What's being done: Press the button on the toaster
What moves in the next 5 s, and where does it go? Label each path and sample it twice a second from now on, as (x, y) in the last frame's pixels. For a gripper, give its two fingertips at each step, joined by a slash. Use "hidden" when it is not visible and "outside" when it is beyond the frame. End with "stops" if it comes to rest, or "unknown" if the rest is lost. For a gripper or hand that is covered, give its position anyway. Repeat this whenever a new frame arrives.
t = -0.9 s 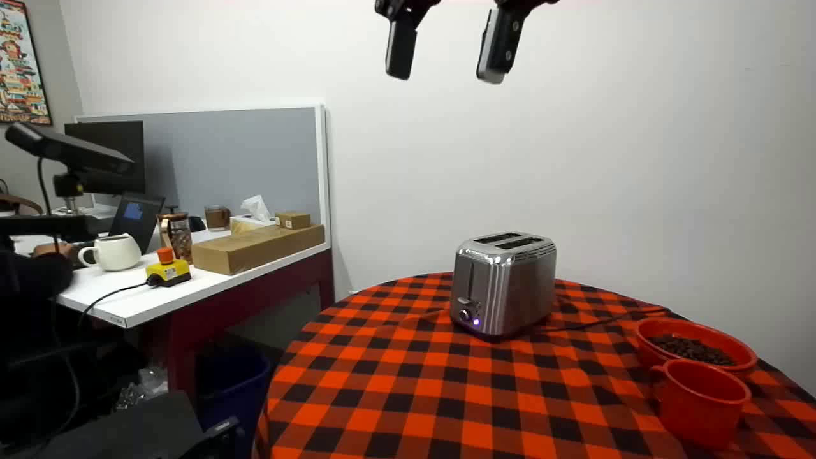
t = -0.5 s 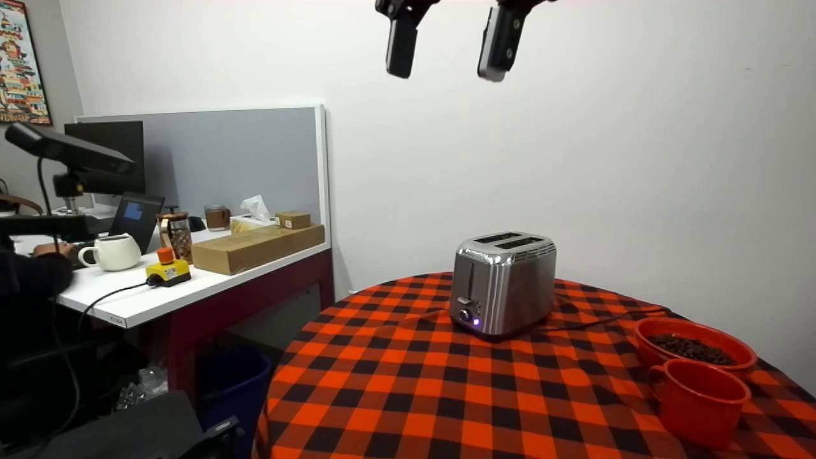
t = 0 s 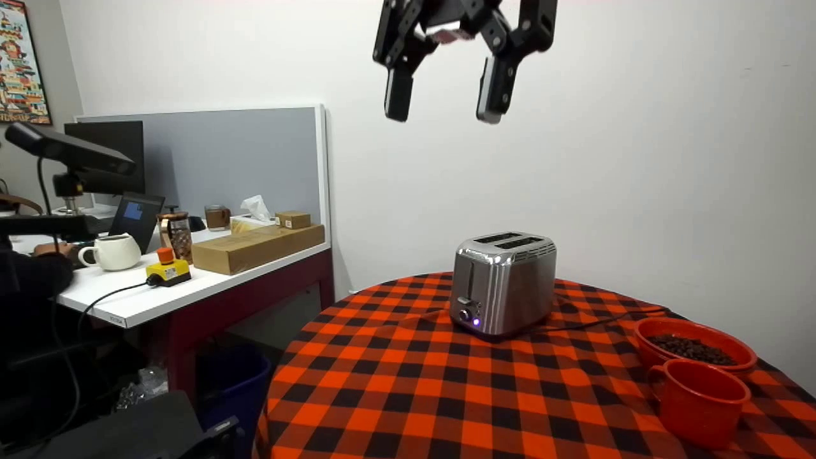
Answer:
gripper: (487, 124)/(402, 124) (515, 246)/(437, 250) (549, 276)/(483, 291) (532, 289)/(476, 296) (538, 314)/(484, 315) (525, 333)/(476, 328) (504, 333)/(462, 324) (509, 329)/(468, 321) (513, 334)/(472, 325) stops

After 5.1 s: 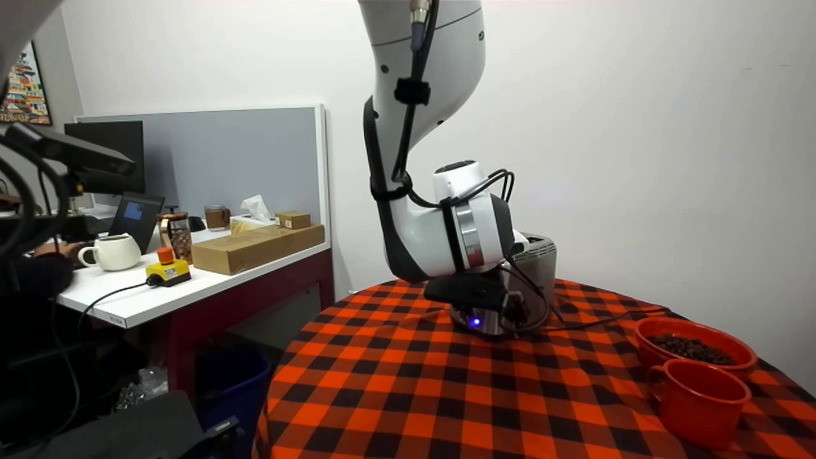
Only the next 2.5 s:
gripper: (513, 335)/(473, 327) (516, 333)/(475, 327) (491, 338)/(451, 327) (466, 332)/(426, 314) (426, 300)/(382, 286) (403, 239)/(351, 238)

